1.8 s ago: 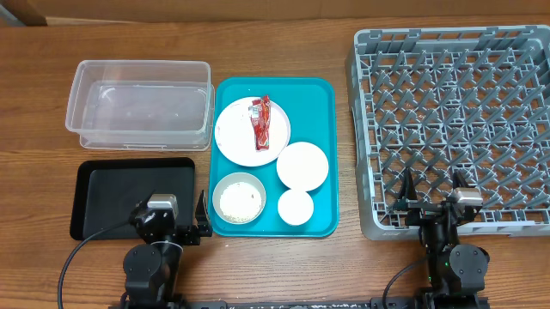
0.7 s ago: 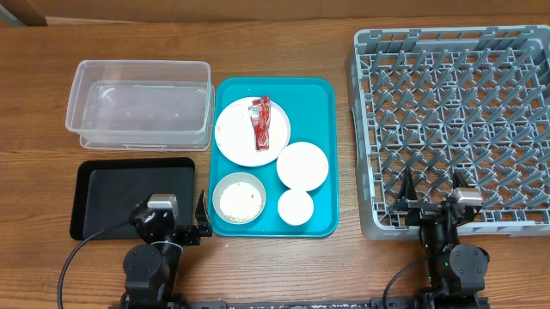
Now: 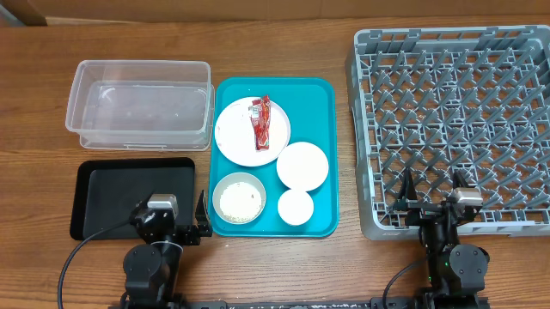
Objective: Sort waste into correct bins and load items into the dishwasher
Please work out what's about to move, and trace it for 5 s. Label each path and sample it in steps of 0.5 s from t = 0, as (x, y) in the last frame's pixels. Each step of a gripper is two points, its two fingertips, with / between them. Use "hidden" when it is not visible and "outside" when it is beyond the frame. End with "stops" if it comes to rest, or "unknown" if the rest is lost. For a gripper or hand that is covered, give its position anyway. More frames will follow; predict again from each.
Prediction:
robot's left gripper: (157, 192)/(202, 192) (157, 192)/(202, 192) (157, 192)/(202, 192) (157, 192)/(202, 192) (157, 192)/(202, 192) (157, 192)/(202, 192) (157, 192)/(202, 192) (158, 188)/(203, 189) (179, 172)/(222, 190) (195, 147)/(235, 154) (253, 188)/(285, 192)
robot's right gripper: (408, 170)/(455, 173) (408, 170)/(455, 173) (408, 170)/(455, 173) (408, 170)/(455, 173) (408, 170)/(455, 173) (408, 170)/(455, 173) (408, 170)/(455, 173) (408, 170)/(455, 173) (378, 183)/(416, 170) (397, 166)/(441, 163) (381, 158)/(422, 160)

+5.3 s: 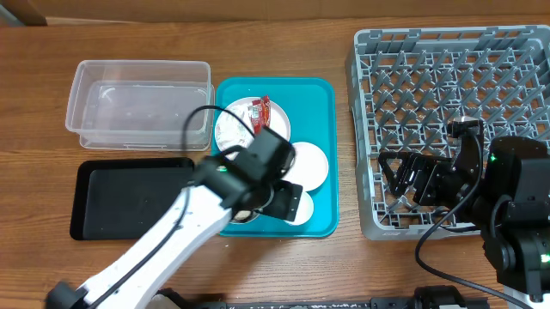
white cup: (296, 207) (296, 208) (295, 192) (299, 160) (297, 161) (296, 161) (352, 153) (394, 173) (422, 193) (417, 192) (416, 192)
robot's left gripper: (260, 196)/(295, 204) (281, 202)/(282, 202) (277, 162)/(277, 162) (288, 158)/(288, 158) (289, 159)/(289, 158) (291, 159)/(291, 159) (283, 164)/(293, 162) (272, 165)/(291, 163) (269, 169)/(289, 166) (242, 192)/(273, 191) (250, 198)/(268, 198)
robot's right gripper: (381, 157)/(421, 160) (381, 157)/(421, 161) (371, 160)/(404, 159) (321, 172)/(339, 151) (305, 173)/(315, 155) (301, 178)/(312, 162) (341, 167)/(357, 157) (427, 191)/(454, 205) (411, 183)/(449, 202) (398, 147)/(435, 161) (393, 159)/(429, 166)

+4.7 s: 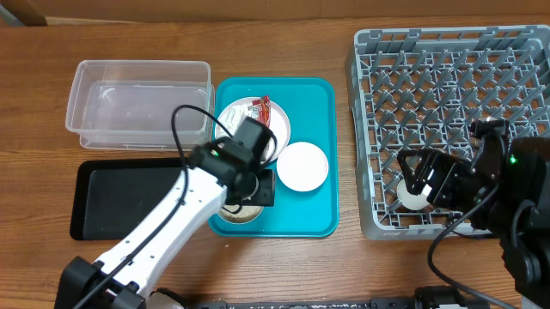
grey bowl: (239, 198) (236, 198) (235, 194) (194, 186) (169, 181) (156, 179) (147, 173) (167, 169) hidden (238, 194) (239, 194)
white rice: (240, 202) (237, 202) (235, 197) (189, 195) (164, 200) (154, 209) (152, 207) stops
robot's left gripper: (248, 195)/(270, 195) (255, 197)/(264, 198) (261, 194)/(261, 194) (208, 171)/(208, 171) (175, 166)/(175, 166) (147, 165)/(147, 165) (145, 163)/(145, 163) (161, 160)/(162, 160) (249, 185)/(249, 185) (257, 194)/(259, 195) (264, 167)/(283, 170)

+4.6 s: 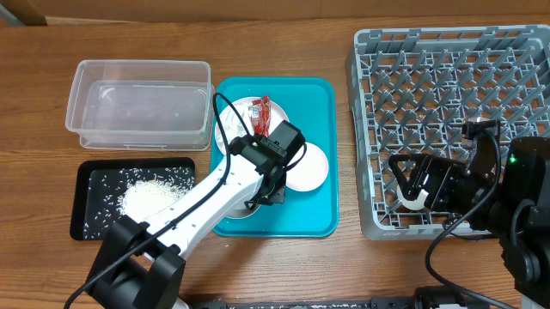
red wrapper: (260, 123) hidden hidden hidden hidden hidden (160, 106) (160, 106) (164, 108) hidden hidden
crumpled white napkin: (233, 125) hidden hidden hidden (233, 125) (233, 125) hidden hidden (167, 115) hidden hidden
robot's left gripper: (256, 194)/(262, 195) (269, 158)/(288, 162) (260, 130)/(288, 134) (260, 141)/(272, 141) (253, 118)/(253, 118) (173, 113)/(191, 106) (229, 112)/(258, 113) (240, 134)/(240, 134) (174, 91)/(188, 88) (163, 101)/(212, 95) (163, 139)/(222, 144)

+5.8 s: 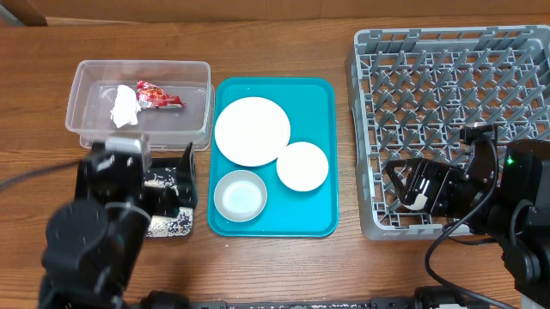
pale pink bowl: (302, 167) (302, 167) (302, 167) (302, 167) (302, 167) (302, 167) (302, 167) (302, 167) (301, 167) (314, 148) (411, 104)
robot's left gripper: (130, 139)/(191, 147) (141, 166)/(196, 173) (157, 174)/(207, 181) (170, 176)/(216, 185) stops
robot's right gripper: (388, 167)/(429, 174) (388, 167)/(429, 174) (388, 167)/(429, 174) (388, 167)/(429, 174) (388, 167)/(429, 174) (388, 167)/(429, 174) (368, 162)/(404, 166) (306, 175)/(343, 177) (320, 169)/(333, 171) (335, 165)/(335, 165) (448, 123)/(448, 123)

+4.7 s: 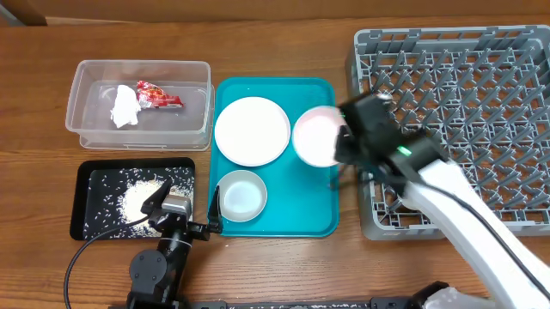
grey bowl: (241, 196) (241, 196) (241, 196) (241, 196) (241, 196) (241, 196) (241, 196) (249, 199) (302, 146) (408, 98) (463, 101)
pale pink bowl: (322, 136) (451, 96) (506, 114) (490, 110) (475, 109) (441, 120) (420, 126) stops
robot's right gripper: (356, 141)/(357, 141) (492, 116)/(492, 116) (514, 130)/(514, 130) (496, 125)/(496, 125) (466, 122)/(478, 125) (437, 116)/(451, 118) (298, 158)/(323, 153) (271, 201)/(273, 200) (341, 139)/(341, 139) (532, 117)/(532, 117) outside

